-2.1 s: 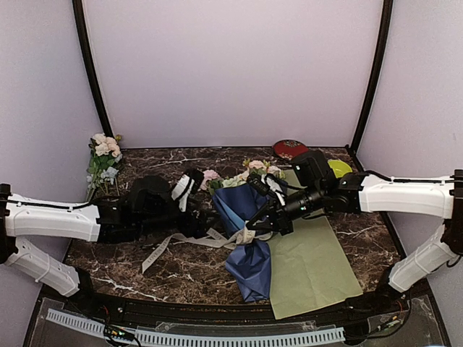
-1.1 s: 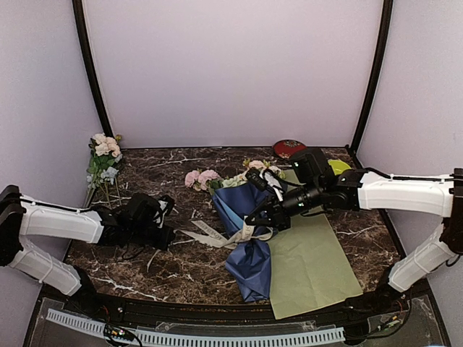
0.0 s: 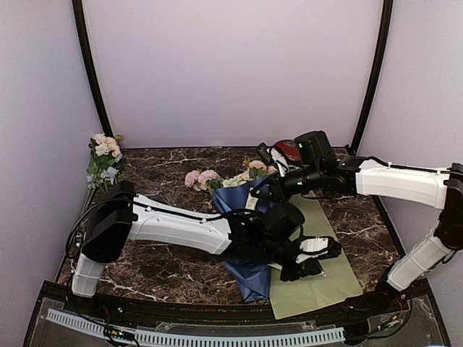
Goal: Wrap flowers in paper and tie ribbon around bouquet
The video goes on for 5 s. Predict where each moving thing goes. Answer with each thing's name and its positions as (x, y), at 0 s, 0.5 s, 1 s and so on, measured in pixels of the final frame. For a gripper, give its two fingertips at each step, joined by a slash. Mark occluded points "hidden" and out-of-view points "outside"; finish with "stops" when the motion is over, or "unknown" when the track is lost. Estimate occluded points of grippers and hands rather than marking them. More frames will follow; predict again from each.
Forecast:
cream printed ribbon: (258, 236) (258, 238) (257, 241) (256, 245) stops
robot's left gripper: (321, 274)/(321, 274) (327, 270)/(326, 283) (296, 240)/(295, 276) (245, 197)/(258, 223) (240, 197)/(255, 217) (253, 213)/(253, 214) (250, 220)/(250, 220) (250, 219)/(250, 219) (248, 220)/(248, 220) (246, 220)/(246, 220) (241, 217)/(241, 217)
robot's right gripper: (252, 193)/(252, 193) (252, 195)/(252, 194) (253, 198)/(253, 197) (252, 199)/(253, 198) (250, 204)/(250, 203) (247, 205)/(250, 202) (257, 219)/(257, 218) (255, 227)/(256, 226) (252, 237)/(253, 236) (251, 234)/(253, 231) (252, 234)/(255, 232)

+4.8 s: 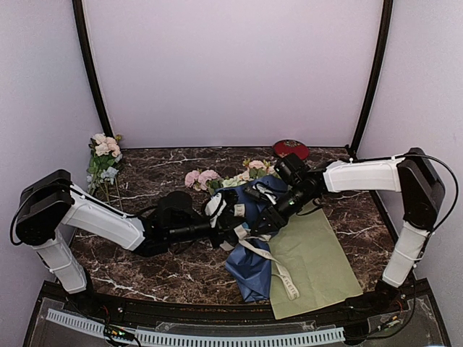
cream printed ribbon: (255, 248) (253, 247) (250, 244) (254, 246) (261, 246) (264, 243) (264, 239) (265, 237) stops
robot's left gripper: (244, 218)/(244, 218) (235, 216)/(236, 216) (196, 211)/(215, 222) (245, 223)/(247, 238) (250, 243)/(249, 246) (250, 233)/(250, 234) (248, 229)/(248, 229) stops
robot's right gripper: (252, 234)/(254, 231) (253, 233)/(253, 233) (253, 231)/(254, 231) (253, 231)/(253, 231) (253, 230)/(253, 230) (253, 229)/(253, 229) (253, 230)/(256, 228) (254, 206)/(257, 204) (252, 222)/(253, 221) (253, 224)/(253, 223) (250, 229)/(252, 226)

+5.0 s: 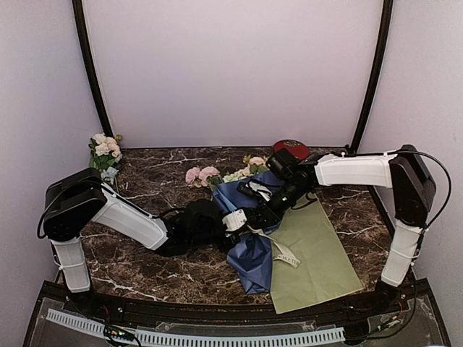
cream printed ribbon: (264, 236) (264, 236) (262, 234) (255, 232) (250, 230) (250, 229) (252, 230) (256, 233) stops
robot's left gripper: (247, 227)/(247, 227) (247, 225)/(247, 225) (243, 227)/(244, 230) (222, 217)/(229, 234) (212, 228)/(218, 241) (220, 231)/(220, 231) (215, 236)/(215, 236) (208, 236)/(209, 236) (206, 235)/(206, 236) (205, 234)/(205, 234) (205, 229)/(205, 229)
robot's right gripper: (250, 229)/(252, 226) (251, 230)/(253, 227) (252, 227)/(252, 227) (254, 220)/(254, 220) (253, 219)/(253, 218) (255, 215)/(255, 215) (268, 212)/(268, 211) (294, 227)/(294, 227) (303, 233)/(303, 233) (304, 236)/(304, 236) (304, 230)/(305, 230)

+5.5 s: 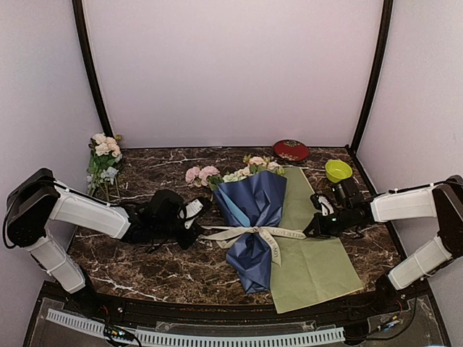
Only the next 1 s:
robot's right gripper: (305, 233)/(306, 233) (307, 237)/(307, 237) (307, 217)/(316, 219)

